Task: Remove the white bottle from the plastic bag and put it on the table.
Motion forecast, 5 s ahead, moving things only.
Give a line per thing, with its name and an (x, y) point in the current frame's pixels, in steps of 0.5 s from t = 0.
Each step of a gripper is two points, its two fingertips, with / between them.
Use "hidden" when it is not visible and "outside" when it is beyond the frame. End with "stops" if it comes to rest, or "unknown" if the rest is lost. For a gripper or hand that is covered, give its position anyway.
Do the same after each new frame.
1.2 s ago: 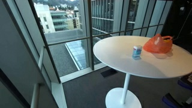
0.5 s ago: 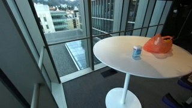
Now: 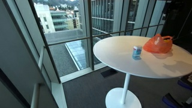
gripper: (173, 20)/(164, 20) (171, 24)/(161, 25) (173, 29)/(164, 30) (174, 32)/(164, 33) (171, 35)/(161, 36) (168, 36)/(158, 37) (166, 36)/(157, 37) (166, 37)/(156, 38) (164, 39)/(158, 40) (163, 35)/(157, 36) (164, 27)/(158, 28)

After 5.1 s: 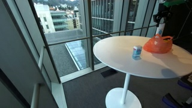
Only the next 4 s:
white bottle: (160, 31) (154, 27) (148, 28) (147, 34) (147, 40) (145, 43) (144, 47) stops
gripper: (164, 25)/(158, 27) (158, 21)/(152, 22) (152, 22)/(146, 23) (150, 28)/(145, 29) (151, 37)/(146, 38) (150, 41)/(145, 42) (148, 42)/(143, 44) (149, 40)/(142, 41) (154, 30)/(146, 32)

